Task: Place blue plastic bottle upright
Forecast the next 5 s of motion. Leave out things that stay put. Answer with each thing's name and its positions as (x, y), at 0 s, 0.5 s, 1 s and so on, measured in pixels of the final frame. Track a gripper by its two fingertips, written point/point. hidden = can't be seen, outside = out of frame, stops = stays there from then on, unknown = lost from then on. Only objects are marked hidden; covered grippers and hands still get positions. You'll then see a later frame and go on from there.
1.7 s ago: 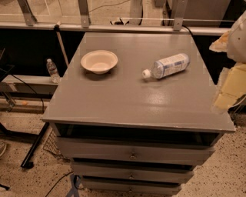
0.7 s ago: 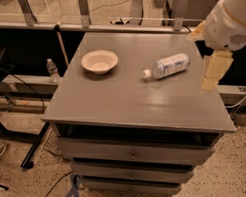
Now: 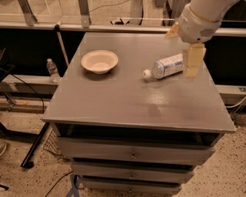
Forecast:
clear plastic bottle with blue and white label: (168, 66) (168, 66) (168, 66) (168, 66) (168, 66) (168, 66) (168, 66) (170, 66) (174, 62) (178, 59) (175, 57)
robot gripper with yellow fingers: (188, 79)/(166, 37) (182, 80)/(159, 41) (175, 81)/(151, 45) (170, 82)/(146, 49) (169, 83)/(145, 52) (168, 83)/(147, 55) (165, 81)/(151, 61) (163, 80)/(154, 65) (166, 77)/(157, 61) (169, 71)/(160, 55) (166, 67)/(158, 52)

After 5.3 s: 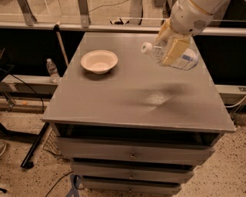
clear plastic bottle with blue and white label: (171, 56) (170, 53) (169, 49) (166, 48) (164, 48) (161, 50) (159, 52) (159, 52) (158, 52) (159, 53) (160, 54)
robot gripper with yellow fingers: (161, 65)/(155, 50) (158, 62)/(154, 46) (155, 54)/(154, 40) (154, 51)/(155, 38) (153, 50)/(155, 37) (152, 51)/(156, 38) (151, 51)/(156, 39) (151, 51)/(157, 39) (151, 51)/(157, 39) (153, 51)/(158, 40) (154, 52)/(159, 41)

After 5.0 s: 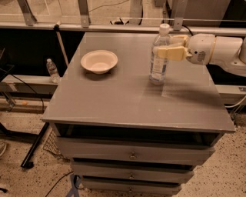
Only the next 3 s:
robot gripper with yellow fingers: (154, 52)/(159, 41) (155, 54)/(160, 44) (153, 54)/(159, 44) (152, 54)/(160, 42) (151, 57)/(163, 39) (163, 61)/(179, 36) (180, 63)/(198, 35)

